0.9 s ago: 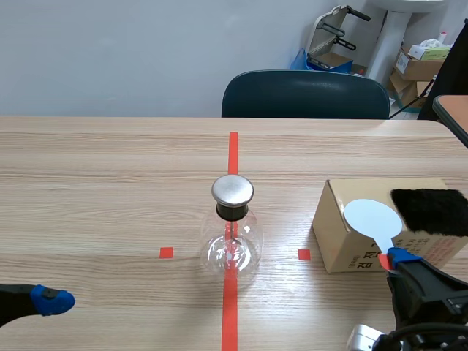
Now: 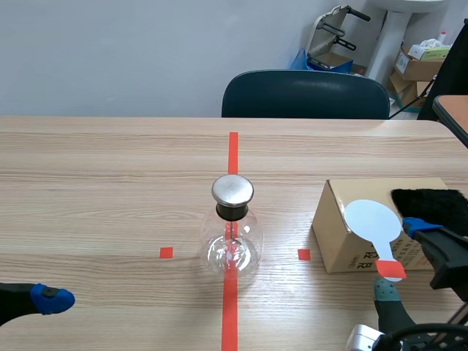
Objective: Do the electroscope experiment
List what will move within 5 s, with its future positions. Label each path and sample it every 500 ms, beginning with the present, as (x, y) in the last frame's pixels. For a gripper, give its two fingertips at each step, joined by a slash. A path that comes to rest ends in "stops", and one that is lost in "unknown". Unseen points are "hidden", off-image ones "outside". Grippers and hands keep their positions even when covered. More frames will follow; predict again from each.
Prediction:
robot's left gripper: (68, 307)/outside (68, 307)/outside (66, 304)/outside (66, 303)/outside (65, 304)/outside (65, 304)/outside (65, 304)/outside (65, 304)/outside (58, 224)/(72, 250) (12, 181)/(44, 195) outside/(5, 228)
robot's right gripper: (379, 286)/(409, 233) (379, 286)/(409, 233) (379, 286)/(409, 233) (379, 286)/(409, 233) (379, 286)/(409, 233) (379, 286)/(409, 233) (379, 286)/(409, 233) (379, 286)/(409, 233) (381, 308)/(420, 253) (386, 303)/outside (295, 194)/(375, 133)

